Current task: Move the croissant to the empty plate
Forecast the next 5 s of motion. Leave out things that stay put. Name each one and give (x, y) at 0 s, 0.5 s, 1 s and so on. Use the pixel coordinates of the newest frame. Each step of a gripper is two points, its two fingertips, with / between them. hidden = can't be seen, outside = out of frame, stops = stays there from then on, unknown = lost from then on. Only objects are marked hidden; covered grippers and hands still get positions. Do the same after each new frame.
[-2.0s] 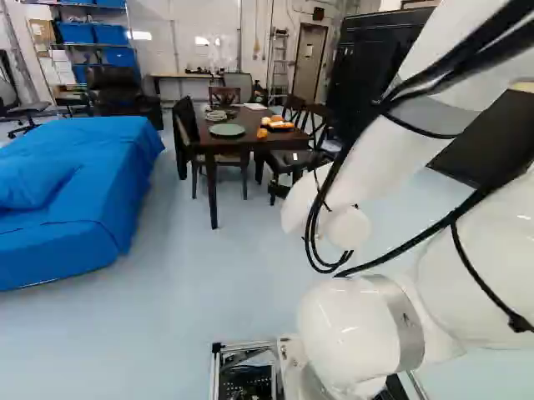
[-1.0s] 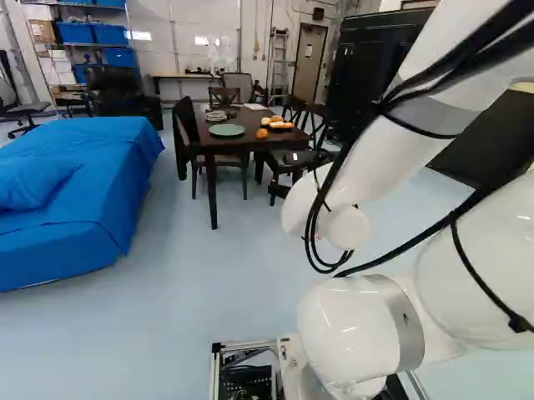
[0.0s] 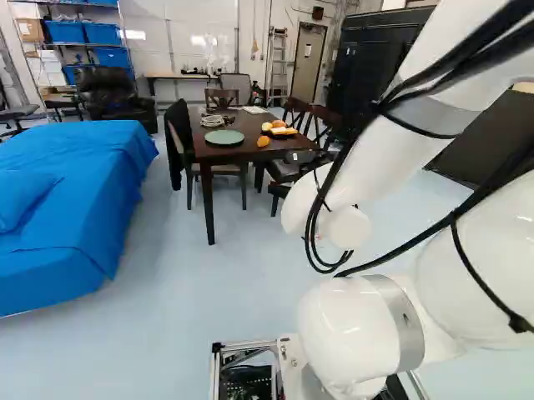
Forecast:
golden croissant: (263, 142) (261, 146) (259, 151) (263, 157) (272, 164) (281, 172) (284, 175) stops
robot's right gripper: (276, 184)/(312, 183) (276, 184)/(312, 183) (276, 184)/(312, 183) (276, 184)/(312, 183) (276, 184)/(312, 183) (276, 184)/(312, 183) (276, 184)/(312, 183) (275, 182)/(311, 182) (277, 178)/(312, 179) (278, 174)/(313, 177) (276, 169)/(310, 172)

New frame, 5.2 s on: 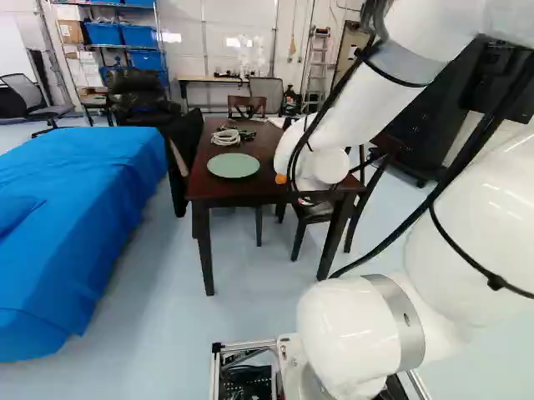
robot's right gripper: (276, 166)/(310, 170) (275, 159)/(308, 165) (274, 154)/(306, 162) (271, 156)/(301, 165) (272, 160)/(301, 169) (268, 162)/(297, 172) (271, 160)/(299, 169) (275, 161)/(303, 171) (274, 165)/(301, 175) (273, 163)/(301, 173) (272, 159)/(301, 170)

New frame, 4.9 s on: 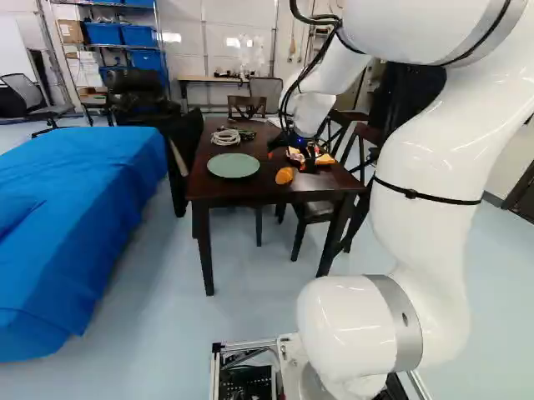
robot's right gripper: (272, 158)/(301, 169) (272, 162)/(301, 172) (273, 165)/(303, 172) (273, 165)/(302, 169) (276, 164)/(305, 170) (277, 166)/(306, 174) (275, 169)/(305, 174) (274, 168)/(304, 174) (275, 167)/(303, 176) (274, 169)/(302, 177) (273, 172)/(301, 180)

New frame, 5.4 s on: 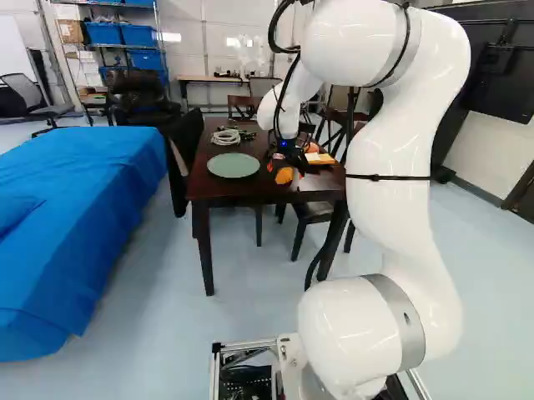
golden croissant: (285, 176) (285, 176) (285, 176) (284, 175) (283, 174) (280, 168) (274, 161) (266, 155) (258, 150) (247, 149) (240, 151)
robot's right gripper: (273, 172)/(301, 180) (275, 173)/(297, 180) (277, 174)/(294, 180) (279, 175)/(292, 180) (279, 175)/(292, 179) (276, 168)/(290, 172) (269, 160)/(284, 164) (264, 153)/(279, 155) (252, 151)/(267, 152) (241, 150)/(256, 151) (235, 152)/(250, 153)

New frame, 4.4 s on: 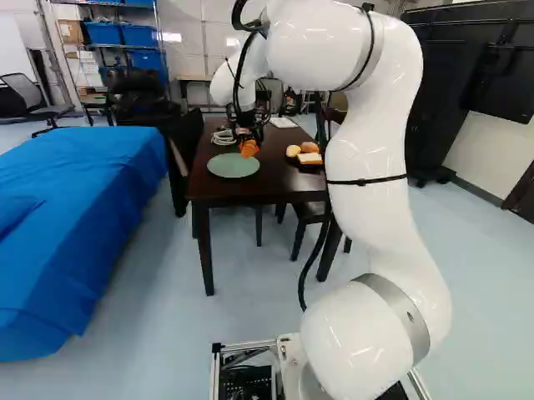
golden croissant: (249, 149) (240, 150) (238, 156) (238, 161) stops
robot's right gripper: (244, 150)/(258, 152) (236, 151)/(250, 152) (234, 157)/(248, 158) (234, 164)/(248, 164) (234, 164)/(248, 165) (233, 164)/(250, 165) (227, 162)/(255, 163) (228, 157)/(256, 158) (231, 152)/(260, 152) (232, 147)/(262, 147) (232, 147)/(262, 147)

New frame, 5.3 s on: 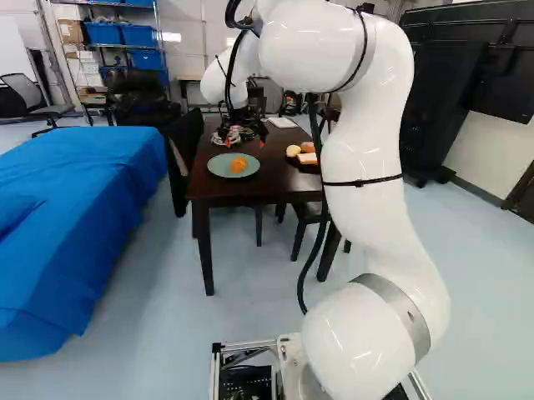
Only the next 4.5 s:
robot's right gripper: (232, 147)/(262, 148) (232, 149)/(263, 150) (233, 151)/(264, 153) (236, 155)/(267, 158) (241, 160)/(272, 163) (250, 166)/(282, 169) (260, 172)/(292, 174) (268, 178)/(302, 179) (274, 182)/(309, 182) (276, 184)/(312, 183)

